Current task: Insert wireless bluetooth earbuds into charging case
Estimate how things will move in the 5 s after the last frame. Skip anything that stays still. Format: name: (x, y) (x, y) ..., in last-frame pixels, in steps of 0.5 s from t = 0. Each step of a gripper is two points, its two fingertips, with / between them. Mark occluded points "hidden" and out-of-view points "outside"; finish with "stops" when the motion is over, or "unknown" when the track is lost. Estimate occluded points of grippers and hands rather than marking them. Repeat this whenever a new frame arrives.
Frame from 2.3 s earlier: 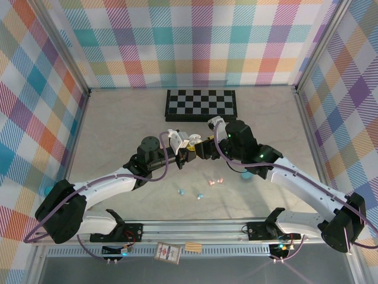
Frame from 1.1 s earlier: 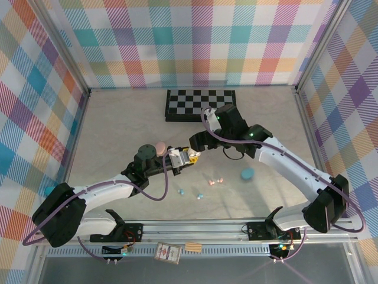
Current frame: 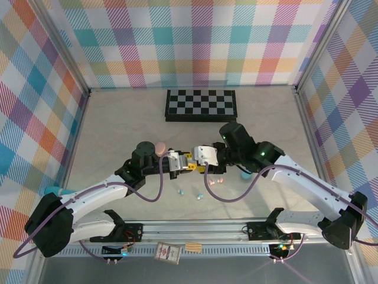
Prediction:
white earbud charging case: (193, 159) (197, 158) (202, 154) (204, 145) (200, 140) (201, 137) stops
pink earbud charging case: (160, 149) (160, 149) (160, 149) (160, 149) (160, 149) (160, 149) hidden hidden hidden hidden (188, 146)
robot's left gripper: (198, 159)/(198, 163) (198, 160)/(198, 165) (192, 156)/(195, 171) (172, 145)/(185, 165) (159, 142)/(176, 157) (147, 140)/(167, 149) (148, 146)/(165, 152) (154, 150)/(164, 153) (157, 149)/(163, 151) (171, 139)/(176, 143) (185, 145)/(189, 151)
robot's right gripper: (198, 163)/(198, 152) (198, 162)/(198, 154) (208, 156)/(209, 152) (207, 151)/(209, 150) (201, 139)/(204, 139) (202, 131)/(215, 130) (208, 135)/(221, 132) (210, 137)/(224, 134) (210, 138)/(224, 134) (206, 139)/(218, 138) (197, 140)/(205, 142)

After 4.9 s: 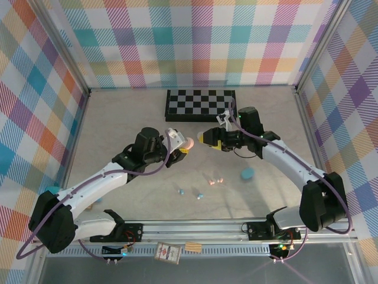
pink earbud charging case: (187, 144) (191, 150) (191, 149) (195, 145) (196, 138) (196, 137) (197, 138) (196, 140) stops
robot's left gripper: (184, 143)/(187, 150) (187, 147)/(190, 154) (187, 145)/(191, 155) (185, 140)/(195, 158) (189, 135)/(196, 150) (196, 134)/(200, 146) (198, 135)/(202, 145) (199, 136)/(202, 147) (200, 137)/(202, 148) (200, 139)/(202, 147) (201, 141)/(202, 149)
robot's right gripper: (200, 139)/(208, 142) (190, 142)/(196, 145) (191, 143)/(192, 143) (198, 138)/(199, 140) (200, 130)/(199, 132) (202, 129)/(201, 130) (202, 130)/(201, 132) (201, 131)/(201, 133) (201, 132)/(201, 134) (202, 133)/(201, 134) (203, 129)/(205, 134)

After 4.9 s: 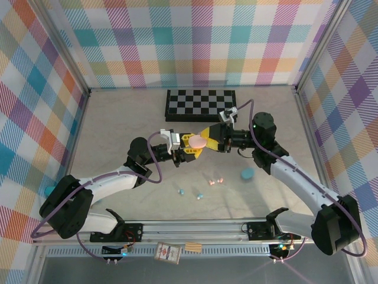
pink earbud charging case: (198, 141) (196, 147) (197, 149) (197, 150) (197, 151) (195, 152) (194, 152) (185, 147) (172, 135) (167, 130) (164, 129)
robot's left gripper: (201, 140)/(203, 148) (200, 147)/(201, 155) (201, 150)/(202, 158) (201, 151)/(202, 159) (201, 152)/(201, 160) (200, 153)/(200, 161) (198, 154)/(198, 161) (190, 150)/(191, 158) (174, 136)/(176, 142) (172, 134)/(175, 140) (167, 130)/(170, 136)
robot's right gripper: (202, 131)/(202, 136) (206, 136)/(215, 128) (201, 157)/(207, 135) (201, 152)/(208, 131) (201, 147)/(211, 127) (201, 143)/(215, 121) (217, 136)/(236, 122) (223, 153)/(240, 152) (215, 171)/(231, 166) (216, 170)/(228, 173) (206, 174)/(218, 169)

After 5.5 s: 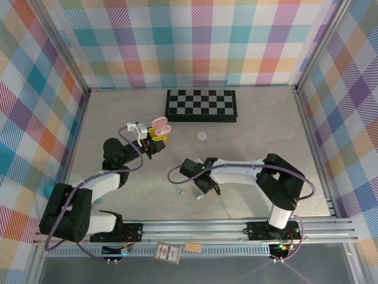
pink earbud charging case: (161, 127) (161, 127) (161, 127) (161, 127) (162, 127) (167, 131) (174, 136) (180, 139) (187, 143) (191, 142) (194, 142)
pink earbud: hidden hidden hidden hidden hidden (219, 158) (218, 157) (216, 156) (215, 155) (203, 144) (197, 140)
robot's left gripper: (165, 129)/(168, 134) (165, 130)/(168, 135) (165, 130)/(168, 135) (165, 130)/(168, 135) (165, 130)/(168, 135) (170, 133)/(173, 139) (181, 141)/(183, 147) (187, 145)/(189, 152) (190, 146)/(192, 153) (193, 146)/(196, 152) (197, 144)/(200, 150)
robot's right gripper: (206, 181)/(215, 172) (211, 179)/(217, 172) (212, 179)/(216, 174) (212, 178)/(214, 175) (216, 165)/(220, 164) (219, 154)/(221, 155) (217, 151)/(218, 153) (216, 151)/(217, 153) (216, 150)/(216, 152) (204, 139)/(205, 140) (199, 138)/(200, 139)

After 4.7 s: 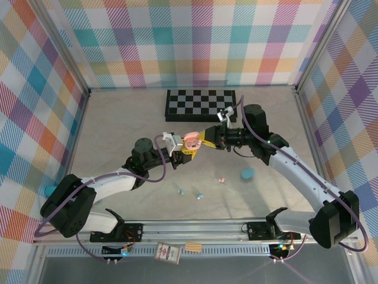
pink earbud: (197, 138) (196, 140) (195, 143) (194, 143) (192, 142) (190, 142) (188, 145) (188, 145) (188, 145) (188, 145) (190, 148)
pink earbud: (221, 180) (221, 180) (221, 180) (221, 180) (221, 180) (221, 180) (221, 180) (221, 180) (221, 180) (222, 180) (221, 169)
robot's right gripper: (200, 135)/(201, 136) (198, 138)/(200, 139) (196, 139)/(198, 140) (195, 139)/(199, 141) (198, 137)/(205, 139) (224, 155)/(232, 158) (225, 171)/(230, 176) (223, 176)/(227, 180) (222, 175)/(225, 178) (223, 177)/(225, 178) (225, 165)/(227, 167)

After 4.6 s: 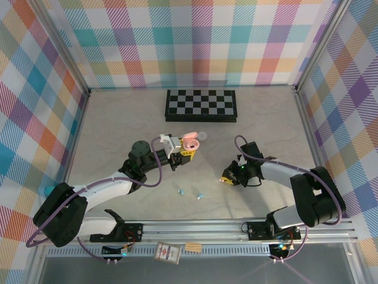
pink earbud charging case: (191, 141) (193, 145) (195, 147) stops
pink earbud: (188, 146) (191, 149) (193, 150) (194, 151) (194, 151) (194, 151) (194, 152) (194, 152) (194, 151) (194, 150) hidden
pink earbud: (222, 180) (221, 167) (213, 156) (205, 150) (201, 149) (201, 150) hidden hidden hidden (200, 149) hidden
robot's left gripper: (192, 143)/(195, 149) (195, 148)/(198, 154) (197, 149)/(199, 155) (198, 149)/(200, 155) (198, 150)/(201, 156) (198, 150)/(201, 156) (198, 151)/(201, 157) (198, 151)/(201, 157) (198, 149)/(201, 155) stops
robot's right gripper: (223, 176)/(225, 178) (224, 162)/(227, 163) (216, 150)/(219, 150) (206, 143)/(209, 143) (202, 144)/(206, 143) (203, 145)/(206, 144) (201, 147)/(205, 145) (198, 148)/(205, 145) (202, 146)/(212, 142) (197, 133)/(212, 130) (199, 136)/(214, 135)

